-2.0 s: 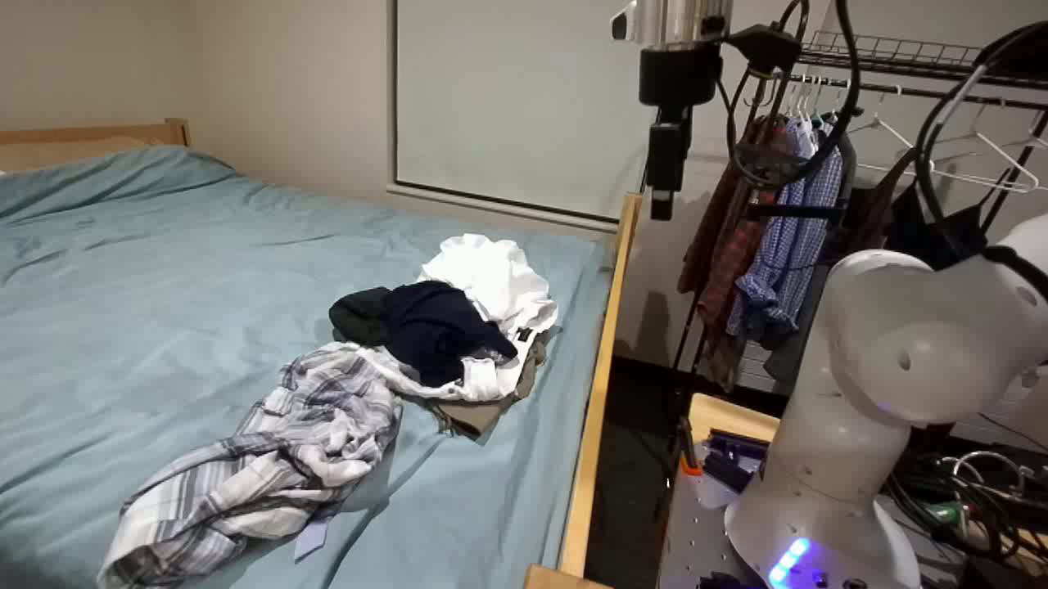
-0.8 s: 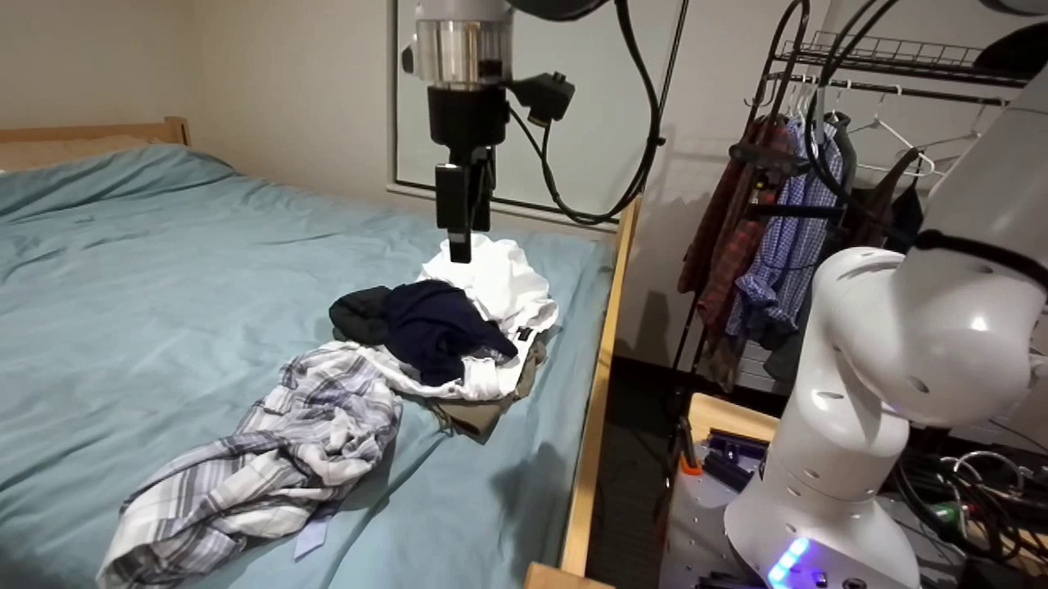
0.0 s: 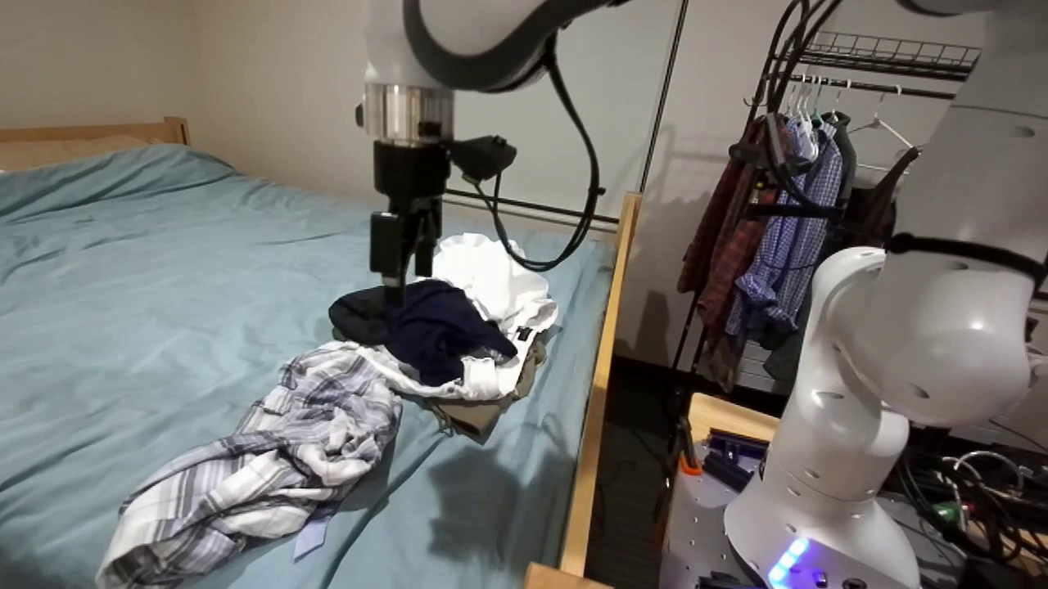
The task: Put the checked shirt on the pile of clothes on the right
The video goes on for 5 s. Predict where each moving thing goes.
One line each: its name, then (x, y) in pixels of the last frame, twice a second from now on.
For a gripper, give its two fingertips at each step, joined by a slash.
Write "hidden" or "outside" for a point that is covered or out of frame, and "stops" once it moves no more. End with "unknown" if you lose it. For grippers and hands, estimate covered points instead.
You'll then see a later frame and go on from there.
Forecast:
grey and white checked shirt: (265, 463) (265, 463) (265, 464) (265, 464) (265, 463) (267, 462) (274, 431) (318, 330) (386, 228) (433, 218) (419, 264)
gripper: (425, 276)/(398, 303) (344, 365)/(301, 392) (337, 405)/(290, 437) (335, 428)/(292, 459) (323, 432)/(302, 446) (313, 431)/(309, 434) (319, 353)/(316, 354) (358, 228)/(354, 228) (421, 103)/(418, 101) (494, 91)/(491, 88) (463, 175)/(460, 173)

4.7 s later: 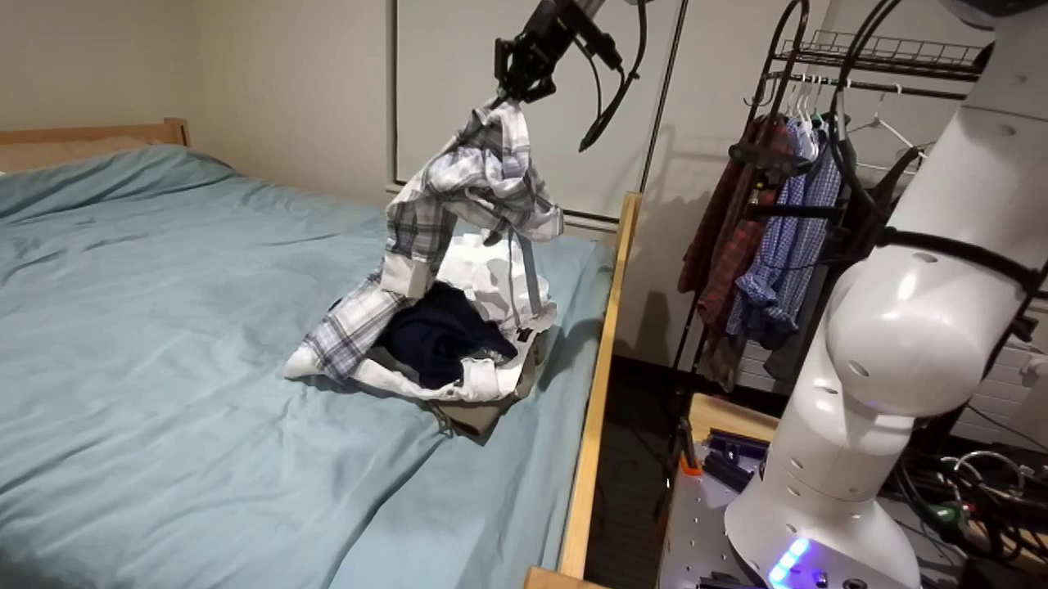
grey and white checked shirt: (445, 226) (406, 283) (367, 341) (365, 349) (361, 366) (356, 383) (351, 391) (346, 392) (343, 393) (338, 392) (331, 339)
gripper: (498, 116)/(496, 114) (427, 204)/(423, 203) (334, 277)/(330, 277) (355, 273)/(351, 273) (367, 301)/(343, 305) (369, 330)/(325, 344) (392, 353)/(361, 381) (354, 380)/(327, 413) (333, 391)/(320, 408) (318, 398)/(309, 404) (323, 297)/(314, 297)

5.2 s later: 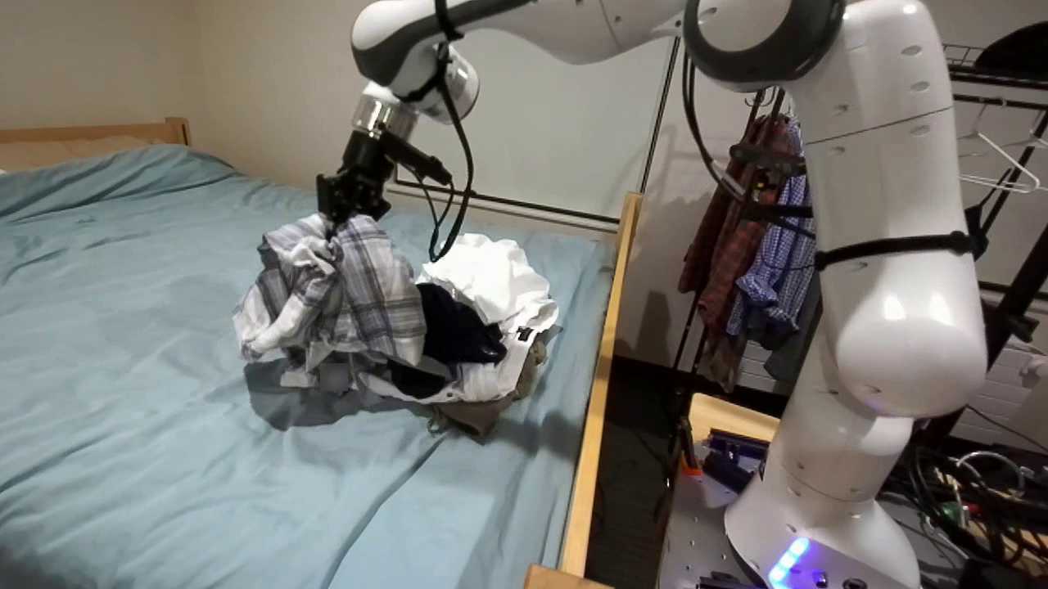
grey and white checked shirt: (331, 301) (398, 234) (410, 218) (434, 182) (493, 145) (508, 137) (529, 150) (519, 173) (516, 192) (506, 223) (499, 260)
gripper: (339, 252)/(330, 250) (417, 155)/(409, 149) (427, 130)/(419, 123) (452, 99)/(444, 91) (534, 59)/(528, 52) (534, 63)/(528, 56) (559, 81)/(553, 75) (542, 111)/(536, 106) (525, 147)/(519, 143) (513, 172)/(507, 168) (494, 238)/(484, 233)

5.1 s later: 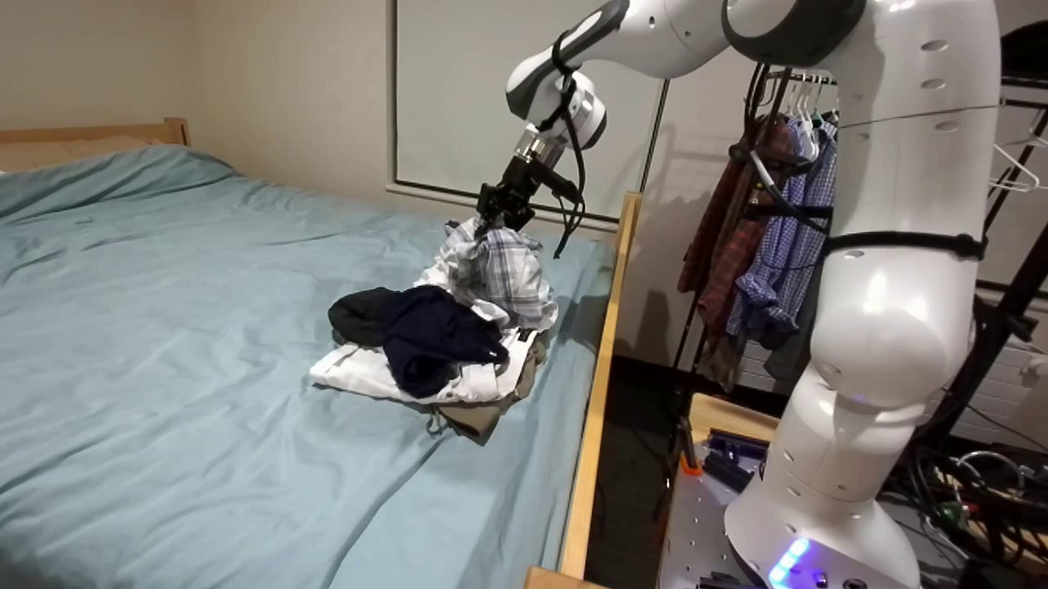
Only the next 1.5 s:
gripper: (494, 244)/(480, 238) (485, 234)/(456, 217) (511, 254)/(479, 241) (551, 284)/(526, 289)

